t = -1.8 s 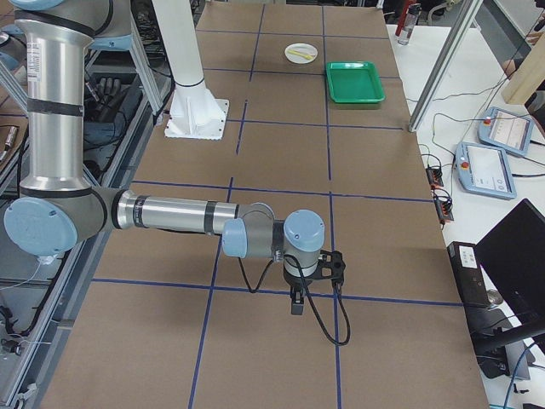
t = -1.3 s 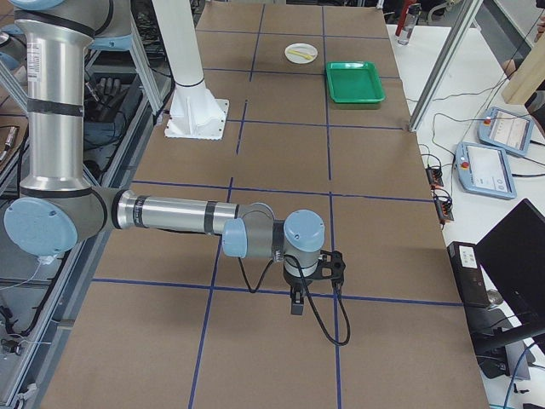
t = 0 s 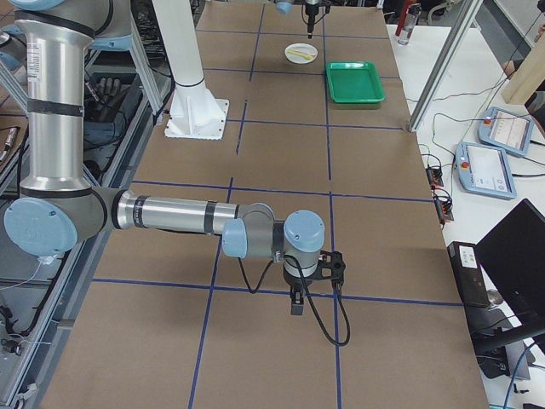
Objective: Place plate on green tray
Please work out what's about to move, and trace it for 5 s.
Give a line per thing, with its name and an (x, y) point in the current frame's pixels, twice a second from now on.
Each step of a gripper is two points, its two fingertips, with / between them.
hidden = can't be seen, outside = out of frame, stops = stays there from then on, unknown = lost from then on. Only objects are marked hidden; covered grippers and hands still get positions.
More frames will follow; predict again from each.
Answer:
white plate with yellow utensil: (301, 53) (301, 53) (301, 53) (301, 53) (301, 53) (302, 54) (302, 50) (301, 44) (314, 47) (335, 54) (349, 62)
robot's left gripper: (310, 35)/(308, 42) (308, 42)/(305, 49) (307, 44)/(305, 51) (307, 46)/(305, 51) (306, 48)/(304, 53) (304, 52)/(304, 52) (300, 51)/(300, 51) (300, 44)/(299, 44) (313, 38)/(313, 38) (331, 44)/(331, 45) (341, 60)/(341, 61)

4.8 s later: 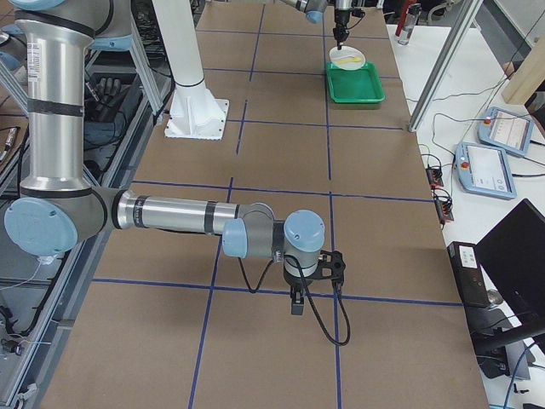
white plate with yellow utensil: (347, 58) (352, 69) (356, 77) (354, 79) stops
robot's left gripper: (337, 54)/(337, 54) (343, 69)/(344, 69) (341, 74)/(341, 74) (337, 73)/(343, 74) (335, 63)/(345, 64) (335, 41)/(341, 43) (339, 18)/(339, 25) (337, 2)/(333, 10) outside/(317, 3) outside/(300, 4) outside/(299, 3)

